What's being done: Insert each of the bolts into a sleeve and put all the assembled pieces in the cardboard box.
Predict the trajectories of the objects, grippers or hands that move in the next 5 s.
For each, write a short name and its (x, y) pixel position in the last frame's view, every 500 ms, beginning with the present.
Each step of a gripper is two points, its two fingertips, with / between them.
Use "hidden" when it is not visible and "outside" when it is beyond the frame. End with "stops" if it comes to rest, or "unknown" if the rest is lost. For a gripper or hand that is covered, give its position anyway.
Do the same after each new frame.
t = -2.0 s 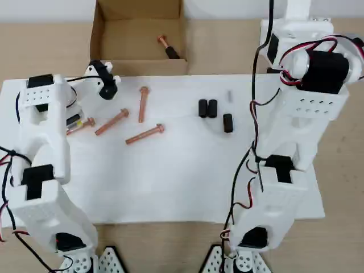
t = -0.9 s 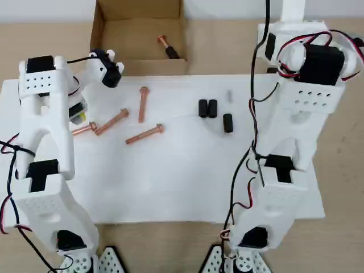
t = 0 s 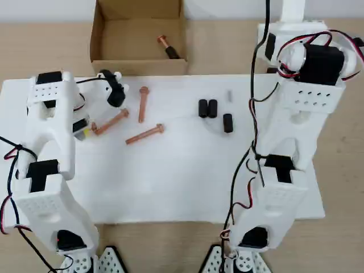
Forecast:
copper bolt: (78, 131) (79, 134) (78, 131) (73, 110) (78, 106) (89, 114) (90, 114) (90, 114) (90, 114) (87, 112) (81, 106)
copper bolt: (112, 122) (115, 125) (117, 127) stops
black sleeve: (228, 123) (228, 123) (228, 123) (228, 123) (228, 123) (228, 123) (228, 123) (229, 123) (230, 124) (231, 114) hidden
left gripper: (73, 125)/(81, 136) (77, 129)/(83, 137) (79, 127)/(83, 133) (73, 105)/(79, 110) (74, 99)/(82, 101) (85, 106)/(94, 105) (86, 106)/(95, 105) (86, 107)/(96, 106) (86, 107)/(96, 106) (81, 105)/(92, 103) (73, 98)/(85, 95)
right gripper: (279, 71)/(293, 73) (279, 71)/(293, 73) (276, 71)/(290, 73) (258, 77)/(274, 77) (237, 98)/(254, 98) (226, 113)/(245, 113) (223, 119)/(241, 118) (223, 122)/(240, 121) (226, 122)/(238, 122) (226, 113)/(236, 113) (253, 85)/(265, 85)

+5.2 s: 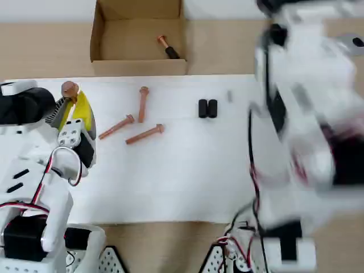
copper bolt: (78, 102) (75, 98) (117, 103) (142, 115) (167, 117) (180, 116) (180, 121) (179, 121) (178, 116) stops
black sleeve: hidden (260, 134) (216, 132) (193, 136) (184, 138) stops
left gripper: (69, 95)/(81, 92) (64, 90)/(77, 87) (108, 95)/(123, 93) (132, 105)/(150, 107) (158, 105)/(174, 111) (172, 104)/(188, 111) (172, 110)/(188, 116) (171, 110)/(186, 116) (170, 104)/(185, 110) stops
right gripper: (270, 71)/(283, 71) (255, 122)/(272, 118) (208, 129)/(224, 122) (185, 133)/(199, 125) (176, 136)/(190, 127) (176, 135)/(190, 126) (175, 134)/(189, 125) stops

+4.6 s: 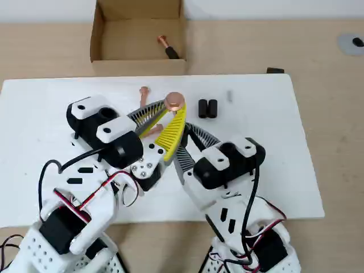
copper bolt: (178, 114) (178, 115) (178, 118) (180, 122) (181, 126) (182, 133) (195, 89) hidden hidden hidden hidden
black sleeve: (183, 137) (183, 137) (183, 137) (182, 137) (182, 136) (182, 138) (195, 93) hidden hidden hidden hidden
left gripper: (169, 101)/(185, 106) (169, 103)/(185, 108) (169, 107)/(185, 111) (172, 112)/(189, 117) (175, 123)/(200, 135) (146, 115)/(176, 129) (83, 119)/(106, 119) (76, 127)/(87, 127) (83, 142)/(89, 142) (84, 144)/(90, 145) (84, 145)/(90, 146)
right gripper: (175, 134)/(188, 123) (175, 133)/(188, 123) (175, 133)/(188, 123) (174, 133)/(188, 124) (173, 133)/(189, 124) (174, 135)/(189, 125) (186, 86)/(204, 81) (160, 37)/(174, 32) (156, 31)/(166, 28) (159, 41)/(169, 38) (159, 45)/(175, 41)

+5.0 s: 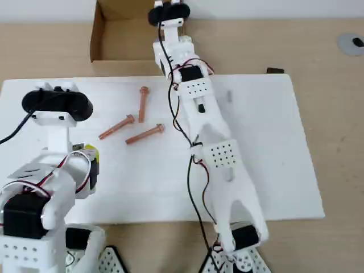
copper bolt: (117, 127) (117, 127) (117, 127) (117, 127) hidden (115, 127) (113, 126) hidden (109, 125) (108, 110) (101, 131)
left gripper: (84, 145)/(90, 146) (96, 126)/(102, 129) (109, 117)/(118, 123) (117, 119)/(126, 129) (118, 120)/(128, 130) (116, 118)/(128, 129) (117, 114)/(128, 123) (119, 118)/(127, 124) (117, 115)/(122, 120) (111, 103)/(118, 107) (94, 131)/(104, 133)
right gripper: (159, 45)/(175, 41) (185, 51)/(200, 49) (246, 57)/(261, 58) (297, 77)/(311, 79) (285, 96)/(297, 98) (278, 102)/(290, 103) (277, 102)/(289, 104) (277, 102)/(289, 104) (268, 103)/(281, 104) (227, 106)/(242, 105) (200, 106)/(218, 103)

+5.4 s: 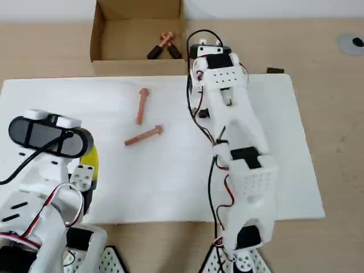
copper bolt: hidden hidden hidden hidden hidden (81, 144) (76, 127) (95, 113) (120, 106) (143, 113) (143, 111)
black sleeve: (203, 109) (203, 109) (178, 104) (153, 99) (151, 99) (155, 100) (158, 101) stops
black sleeve: (213, 109) (213, 109) (209, 107) (205, 104) hidden hidden (260, 85) (238, 104) (206, 125) (163, 139) (159, 140)
left gripper: (83, 144)/(93, 145) (83, 144)/(94, 145) (83, 144)/(94, 145) (83, 144)/(93, 145) (80, 142)/(90, 143) (75, 140)/(87, 140) (67, 119)/(80, 119) (84, 104)/(100, 105) (108, 96)/(126, 98) (132, 101)/(150, 107) (129, 98)/(147, 100)
right gripper: (200, 107)/(220, 104) (204, 108)/(221, 106) (202, 106)/(216, 104) (200, 104)/(211, 103) (214, 89)/(224, 89) (231, 72)/(242, 72) (248, 85)/(264, 79) (229, 107)/(246, 100) (198, 128)/(213, 121) (156, 143)/(169, 133) (153, 144)/(166, 134)

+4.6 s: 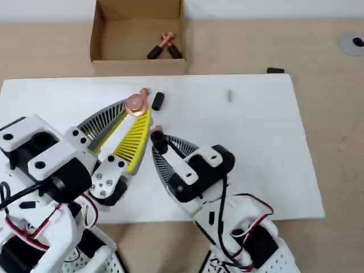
copper bolt: (143, 113) (143, 110) (138, 110) (144, 116) (153, 121) (163, 126) (167, 132) (194, 105) (175, 35) hidden hidden
black sleeve: (159, 142) (159, 139) (159, 139) (159, 139) (160, 140) hidden (169, 138) (193, 109) (175, 41) hidden hidden
left gripper: (131, 101)/(149, 107) (129, 97)/(146, 98) (125, 99)/(142, 100) (131, 104)/(148, 105) (142, 113)/(157, 115) (151, 125)/(166, 129) (144, 135)/(167, 144) (102, 132)/(128, 138) (94, 136)/(118, 142) (98, 146)/(119, 153) (99, 150)/(120, 157)
right gripper: (153, 145)/(166, 135) (152, 143)/(166, 133) (152, 143)/(166, 133) (152, 143)/(166, 133) (153, 143)/(167, 133) (156, 142)/(170, 132) (162, 139)/(175, 129) (185, 105)/(204, 100) (166, 40)/(184, 34) (156, 35)/(168, 31) (156, 46)/(168, 43)

